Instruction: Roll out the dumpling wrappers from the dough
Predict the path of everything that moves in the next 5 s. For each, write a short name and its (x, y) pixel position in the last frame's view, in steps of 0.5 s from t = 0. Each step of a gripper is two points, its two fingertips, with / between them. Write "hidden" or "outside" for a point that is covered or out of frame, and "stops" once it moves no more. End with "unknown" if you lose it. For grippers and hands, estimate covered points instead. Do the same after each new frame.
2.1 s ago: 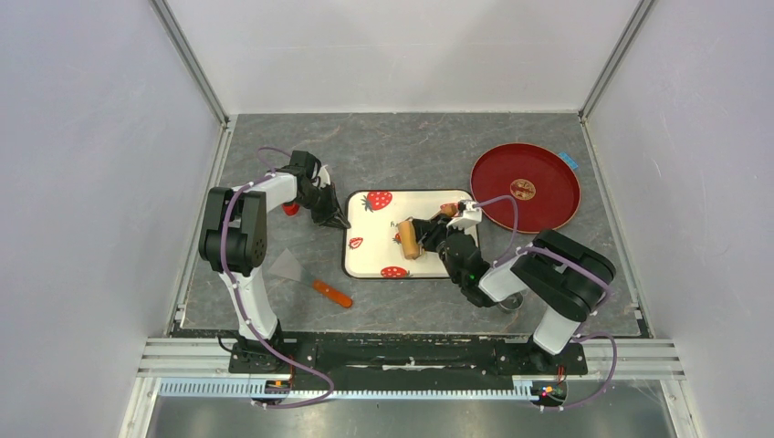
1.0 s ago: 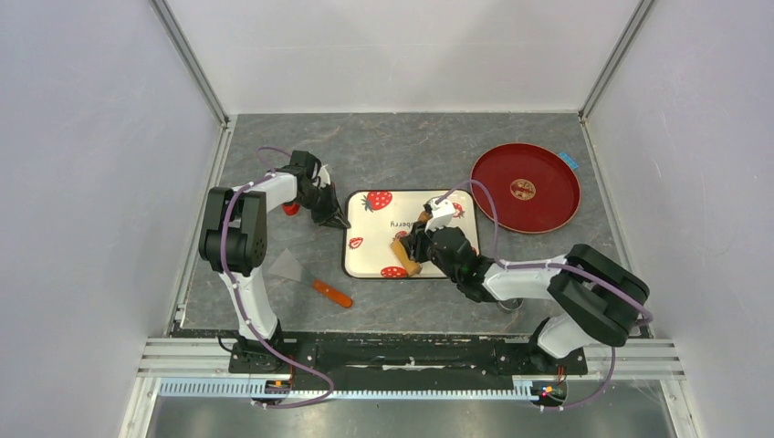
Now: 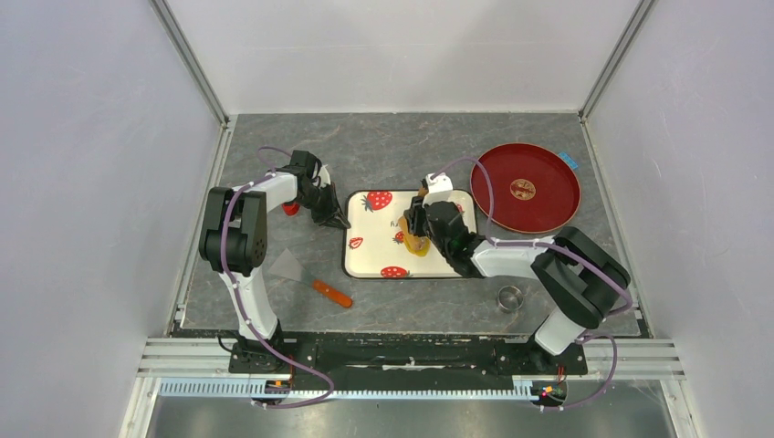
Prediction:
wooden dough roller: (415, 221) (418, 224) (418, 225) (420, 225) (422, 226) (421, 227) (417, 229) (403, 235) (394, 237) (410, 221) (420, 216)
robot's right gripper: (407, 210)/(416, 209) (409, 216)/(418, 215) (411, 217)/(419, 217) (414, 219)/(422, 220) (414, 220)/(422, 221) (413, 221)/(421, 221) (412, 222)/(420, 223) (391, 229)/(399, 229) (385, 233)/(393, 231) (404, 209)/(413, 207) (412, 212)/(421, 210)

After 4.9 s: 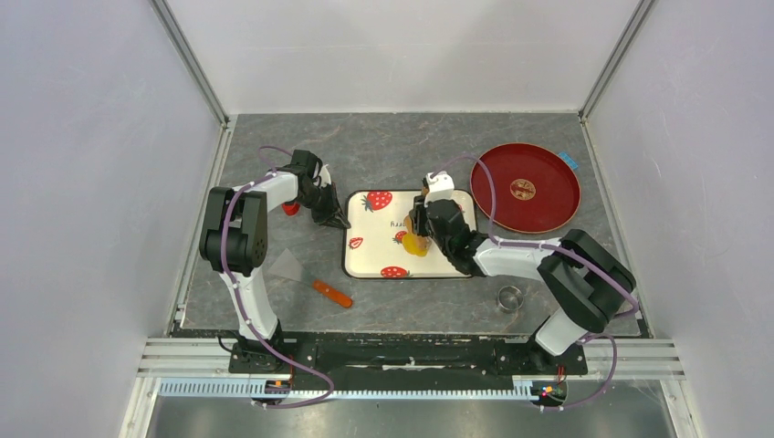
wooden dough roller: (420, 215) (423, 219) (423, 221) (423, 222) (416, 228) (412, 231) (402, 236) (395, 238) (413, 229) (426, 224) (424, 225)
robot's right gripper: (412, 211)/(421, 210) (414, 216)/(423, 214) (413, 218)/(422, 216) (413, 219)/(421, 217) (408, 223)/(416, 222) (403, 228)/(410, 228) (390, 232)/(398, 229) (388, 231)/(396, 227) (414, 214)/(422, 211) (414, 220)/(422, 217) (417, 222)/(425, 219)

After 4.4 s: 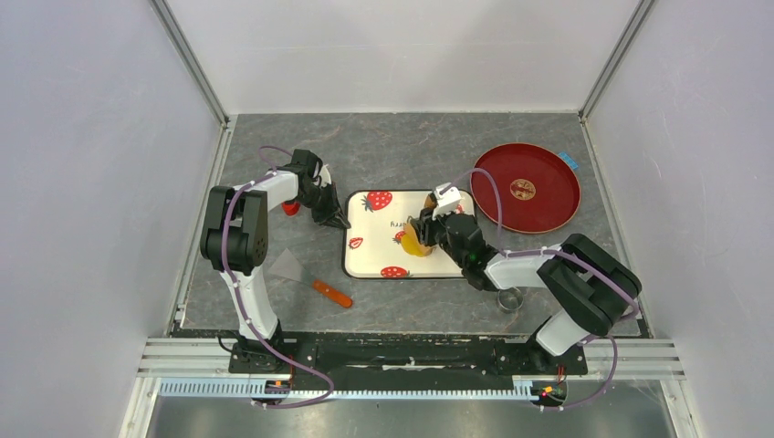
wooden dough roller: (426, 224) (425, 224) (423, 225) (413, 234) (405, 237) (412, 227) (419, 217) (424, 214) stops
robot's right gripper: (413, 220)/(421, 216) (417, 222)/(425, 219) (412, 223)/(420, 221) (404, 231)/(412, 228) (395, 233)/(403, 230) (394, 228)/(402, 224) (414, 206)/(423, 203) (415, 206)/(424, 204) (416, 207)/(425, 205) (417, 213)/(426, 212) (419, 216)/(427, 215)

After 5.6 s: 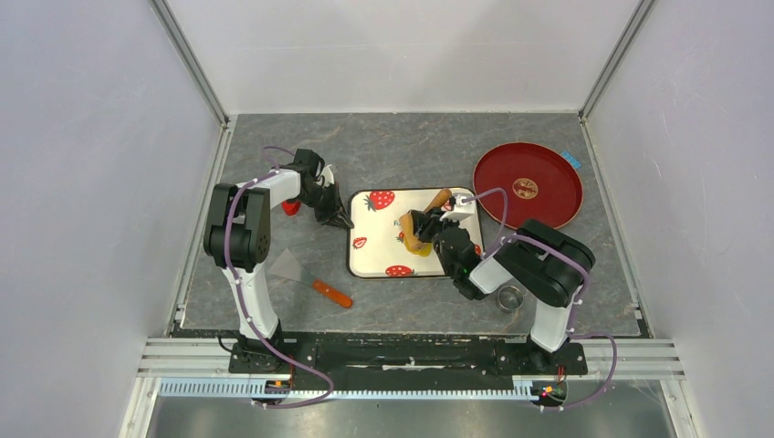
wooden dough roller: (422, 221) (421, 222) (420, 222) (412, 226) (399, 232) (391, 238) (416, 227) (426, 221) (431, 226) (423, 233) (408, 242)
robot's right gripper: (414, 216)/(422, 216) (413, 216)/(420, 216) (412, 216)/(419, 217) (410, 217)/(417, 218) (390, 228)/(398, 227) (381, 234)/(390, 231) (408, 220)/(417, 217) (417, 216)/(426, 214) (423, 224)/(431, 223) (412, 230)/(420, 229) (398, 236)/(406, 235)

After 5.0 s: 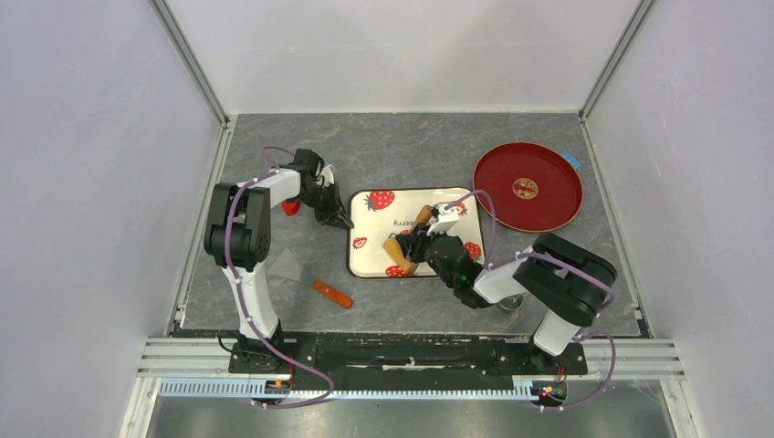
wooden dough roller: (408, 242) (424, 238) (499, 235) (523, 254) (516, 263) stops
metal ring cutter: (510, 299) (510, 299) (510, 299) (510, 299) (510, 299) (510, 299) (509, 299) (502, 291) (496, 270) (441, 231) (415, 227)
robot's right gripper: (398, 236)/(406, 235) (411, 225)/(419, 223) (495, 229)/(503, 231) (514, 246)/(523, 250) (515, 247)/(545, 262) (514, 272)/(531, 279) (515, 290)/(521, 292) (511, 298)/(511, 298) (505, 273)/(505, 273) (449, 229)/(449, 229) (422, 224)/(422, 224)

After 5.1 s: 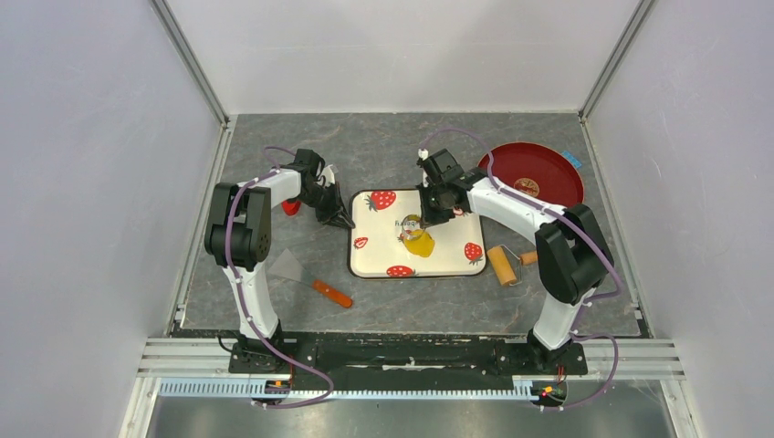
robot's left gripper: (354, 227)/(354, 227) (354, 227)/(354, 227) (354, 227)/(354, 227) (354, 227)/(354, 227) (352, 227)/(354, 226) (343, 218)/(352, 215) (389, 228)/(397, 227) (403, 238)/(410, 237) (410, 237)/(413, 237) stops
robot's right gripper: (423, 225)/(423, 225) (428, 230)/(428, 230) (430, 234)/(430, 234) (431, 237)/(431, 237) (422, 238)/(439, 235) (419, 220)/(442, 218) (429, 233)/(444, 234) (428, 237)/(437, 238) (430, 239)/(433, 239) stops

